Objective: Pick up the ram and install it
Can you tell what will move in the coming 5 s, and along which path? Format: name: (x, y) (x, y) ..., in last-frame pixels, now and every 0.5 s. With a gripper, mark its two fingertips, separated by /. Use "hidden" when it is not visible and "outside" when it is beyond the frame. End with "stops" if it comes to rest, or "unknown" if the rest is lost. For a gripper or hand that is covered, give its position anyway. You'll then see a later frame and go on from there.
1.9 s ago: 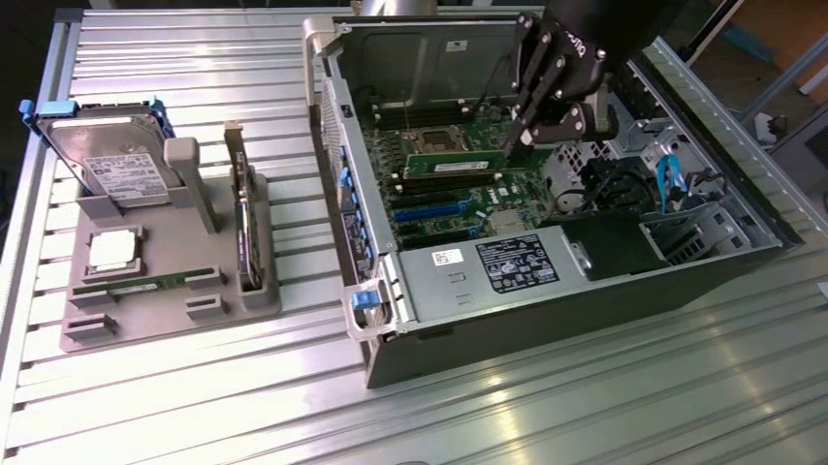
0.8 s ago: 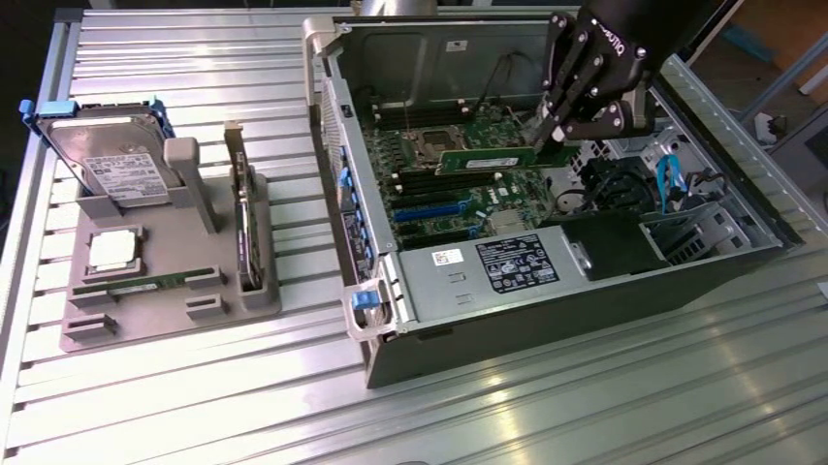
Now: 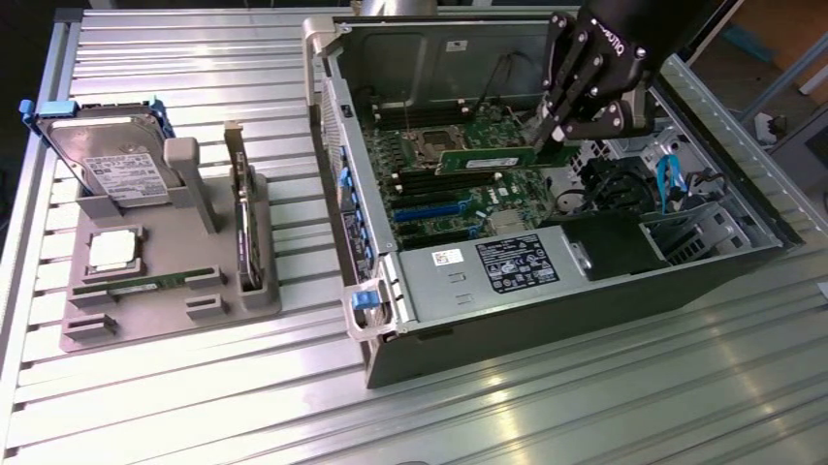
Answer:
green RAM stick: (507, 159) (505, 155) (503, 151) (500, 146) (498, 140) (495, 136) (492, 131) (489, 126) (487, 121) (485, 117) (482, 113)
black robot gripper: (549, 155)/(547, 150) (546, 151)/(545, 146) (543, 147)/(542, 142) (540, 143)/(538, 137) (536, 137)/(535, 131) (533, 132)/(532, 127) (530, 127)/(529, 122) (527, 122)/(525, 117) (523, 117)/(522, 112) (521, 113)/(519, 108) (518, 109)/(517, 104)

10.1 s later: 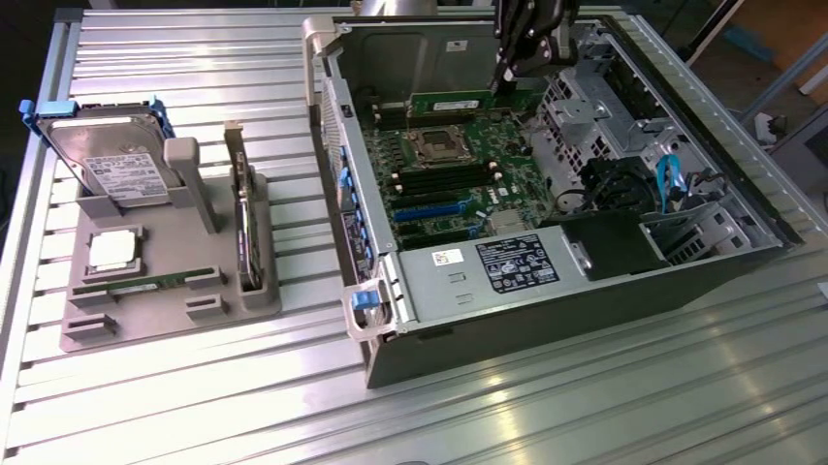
green RAM stick: (471, 102) (469, 105) (467, 107) (466, 110) (467, 110) (471, 110) (477, 110) (476, 115) (475, 120) (474, 125) (472, 131)
black robot gripper: (503, 97)/(502, 92) (502, 100)/(501, 95) (501, 103)/(499, 98) (499, 106)/(498, 101) (500, 106)/(499, 101) (504, 106)/(503, 101) (510, 106)/(508, 101) (508, 111)/(507, 106) (507, 116)/(505, 111) (505, 122)/(504, 116) (504, 127)/(502, 122)

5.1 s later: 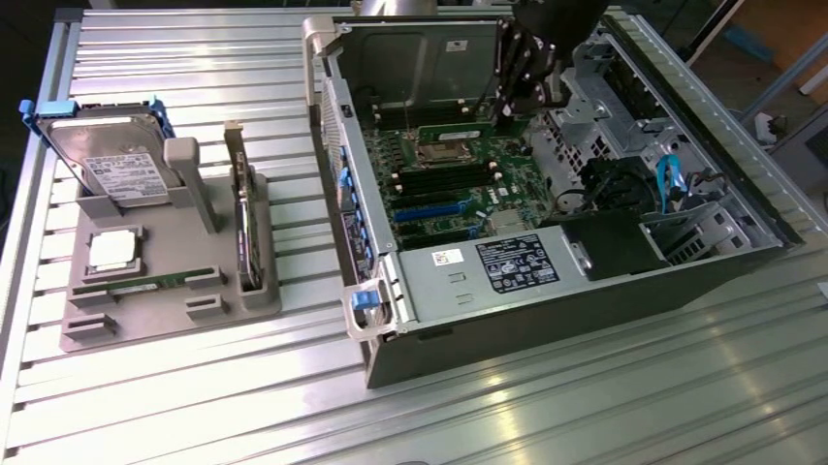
green RAM stick: (472, 132) (470, 136) (469, 141) (467, 145) (466, 149) (464, 152) (463, 156) (462, 159) (460, 156) stops
black robot gripper: (503, 128)/(502, 123) (501, 133)/(500, 127) (499, 137)/(497, 132) (497, 141)/(496, 136) (495, 145)/(494, 139) (494, 149)/(493, 143) (492, 152)/(491, 147) (490, 155)/(489, 150) (488, 152)/(487, 147) stops

